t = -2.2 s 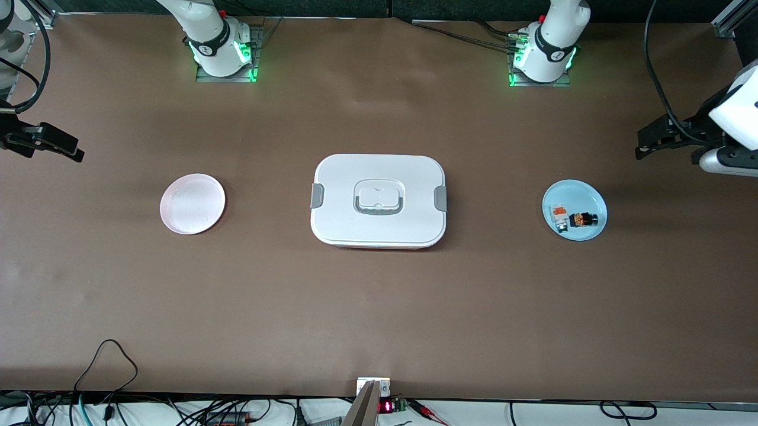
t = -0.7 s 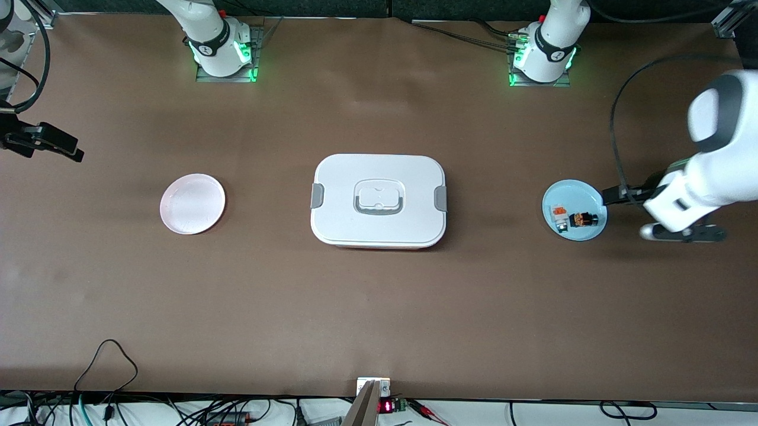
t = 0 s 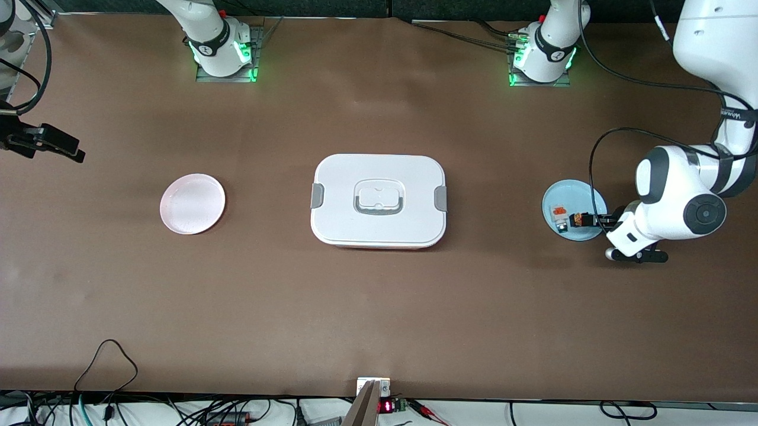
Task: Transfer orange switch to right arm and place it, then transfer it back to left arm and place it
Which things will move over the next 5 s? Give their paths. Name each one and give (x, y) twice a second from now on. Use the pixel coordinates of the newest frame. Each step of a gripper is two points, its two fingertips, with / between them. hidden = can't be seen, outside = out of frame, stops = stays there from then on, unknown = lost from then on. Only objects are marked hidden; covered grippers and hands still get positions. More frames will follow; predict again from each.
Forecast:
robot's left gripper: (585, 223)/(618, 224) (581, 223)/(613, 224) (576, 223)/(607, 223) (569, 224)/(600, 223) (568, 223)/(599, 222) (570, 223)/(601, 221) (575, 224)/(606, 223) (578, 224)/(608, 223) (572, 223)/(602, 223) (570, 222)/(601, 222) (571, 222)/(595, 222)
robot's right gripper: (35, 157)/(80, 161) (36, 158)/(81, 162) (34, 152)/(79, 156) (32, 150)/(77, 155) (37, 150)/(82, 154) (40, 151)/(86, 154) (41, 149)/(87, 152) (42, 148)/(87, 151) (42, 148)/(87, 151) stops

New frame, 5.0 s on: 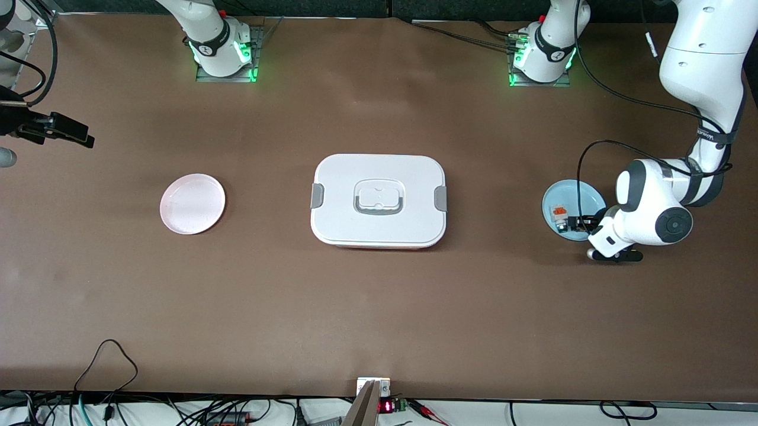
orange and black switch: (580, 222) (590, 220) (568, 209) (479, 181) (364, 143) (323, 141) (321, 144) (322, 147) (325, 149) (329, 151) (330, 153)
robot's left gripper: (571, 222)/(595, 222) (575, 223)/(599, 224) (579, 210)/(606, 218) (460, 161)/(480, 185) (361, 131)/(378, 162) (314, 128)/(331, 159) (311, 130)/(330, 162) (313, 134)/(332, 166) (314, 135)/(333, 167) (319, 140)/(339, 172) (319, 140)/(338, 172)
robot's right gripper: (45, 143)/(90, 146) (55, 142)/(98, 144) (98, 145)/(134, 142) (153, 151)/(174, 144) (192, 158)/(200, 150) (241, 160)/(253, 151) (290, 159)/(308, 154) (288, 161)/(309, 157) (290, 160)/(312, 155) (296, 157)/(321, 151) (295, 156)/(320, 148)

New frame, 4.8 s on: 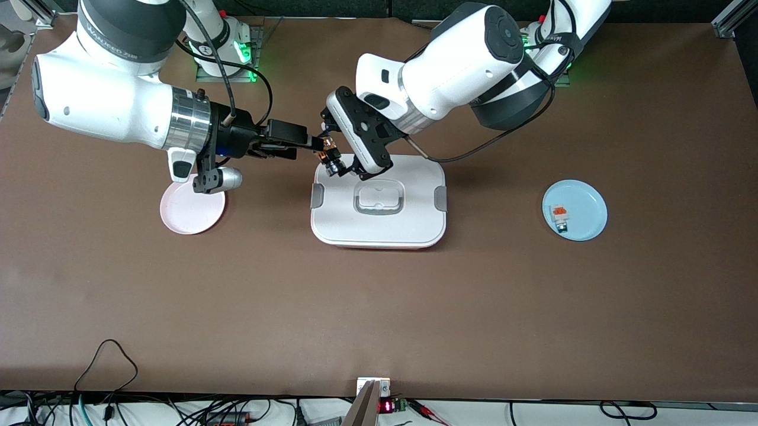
robot's right gripper: (295, 156)/(321, 148) (296, 159)/(321, 151) (301, 167)/(326, 161) (306, 166)/(332, 157) (306, 166)/(332, 157) (304, 166)/(330, 157) (296, 167)/(319, 158) (296, 161)/(320, 152) (300, 167)/(325, 159) (304, 166)/(331, 157) (308, 164)/(334, 155)

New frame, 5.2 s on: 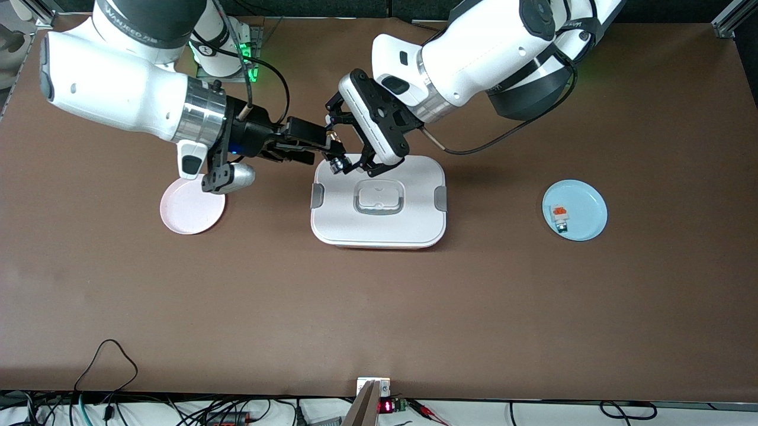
orange and black switch: (332, 149) (332, 149) (331, 150) (323, 157) (315, 164) (297, 173) (243, 187) (194, 190) (159, 189) (157, 197) (166, 203)
robot's left gripper: (322, 135)/(343, 169) (321, 135)/(342, 168) (321, 134)/(342, 168) (322, 131)/(346, 170) (337, 123)/(365, 167) (437, 153)/(469, 190) (539, 196)/(577, 220) (609, 209)/(656, 217) (600, 186)/(651, 192) (590, 170)/(640, 176) (617, 154)/(666, 160)
robot's right gripper: (313, 161)/(339, 152) (329, 156)/(344, 151) (329, 156)/(343, 151) (328, 157)/(341, 152) (325, 159)/(338, 154) (290, 172)/(303, 167) (234, 187)/(249, 182) (184, 193)/(199, 187) (147, 194)/(159, 183) (145, 205)/(152, 191) (159, 213)/(164, 199)

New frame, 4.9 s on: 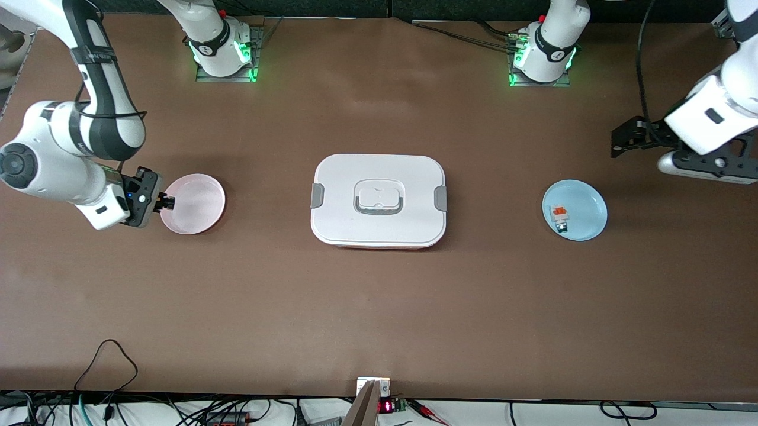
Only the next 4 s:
orange and black switch: (163, 202) (178, 206) (190, 205) stops
robot's left gripper: (613, 154)/(662, 161) (604, 154)/(653, 161) (595, 145)/(644, 154) (597, 140)/(646, 150) (613, 146)/(662, 154) (614, 147)/(664, 155) (614, 147)/(664, 155) (638, 179)/(689, 184) (663, 185)/(714, 189)
robot's right gripper: (156, 212)/(162, 198) (171, 216)/(176, 202) (187, 215)/(191, 202) (192, 213)/(195, 200) (189, 215)/(197, 187) (172, 217)/(185, 186) (148, 218)/(175, 189) (140, 184)/(178, 179) (49, 159)/(91, 169)

